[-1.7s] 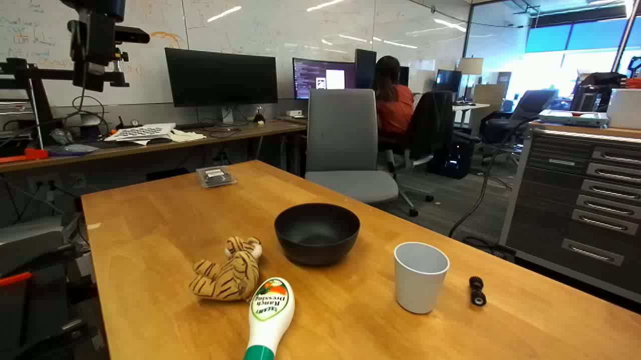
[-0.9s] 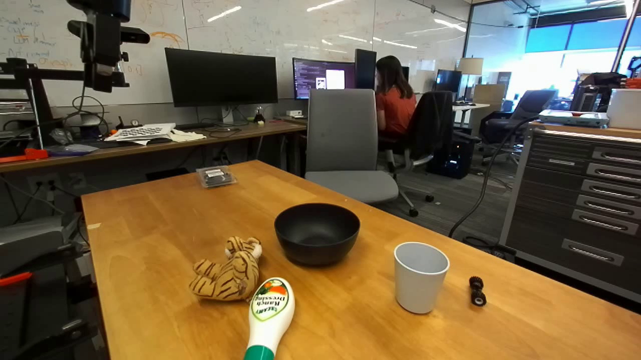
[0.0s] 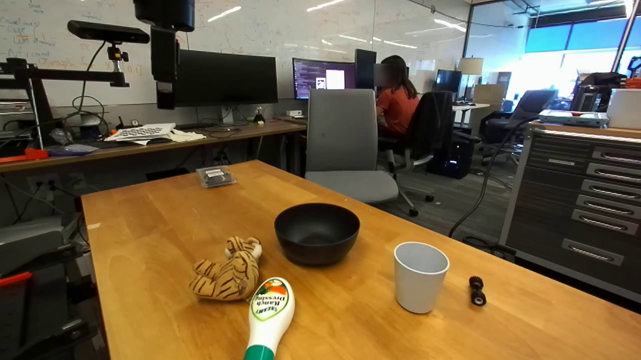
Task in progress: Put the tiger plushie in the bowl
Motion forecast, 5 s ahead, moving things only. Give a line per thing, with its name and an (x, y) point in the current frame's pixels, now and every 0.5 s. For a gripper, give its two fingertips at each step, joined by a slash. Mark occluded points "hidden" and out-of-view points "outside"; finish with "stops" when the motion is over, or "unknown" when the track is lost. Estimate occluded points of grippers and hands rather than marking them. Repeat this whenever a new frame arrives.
striped tiger plushie: (228, 271) (228, 271) (228, 271) (228, 271) (228, 271) (228, 271) (228, 271) (228, 272) (227, 273) (219, 259) (208, 214)
gripper: (168, 109)/(170, 103) (209, 144)/(210, 134) (229, 175)/(234, 164) (231, 192)/(242, 182) (224, 217)/(238, 205) (219, 235)/(234, 222) (228, 244)/(243, 229) (226, 258)/(238, 246) (230, 257)/(232, 255) (224, 246)/(225, 245) (206, 190)/(206, 189)

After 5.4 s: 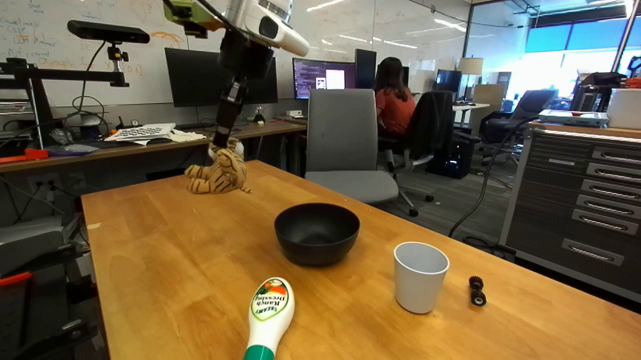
striped tiger plushie: (219, 169) (257, 165) (294, 161) (311, 176) (313, 203) (316, 225) stops
gripper: (220, 146)/(220, 145) (259, 112)/(259, 111) (297, 124)/(297, 123) (316, 156)/(316, 155) (317, 190)/(318, 189) (316, 207)/(317, 205) (317, 204)/(324, 191) (312, 169)/(319, 153) (271, 136)/(270, 126) (226, 124)/(218, 116) (202, 123)/(191, 118)

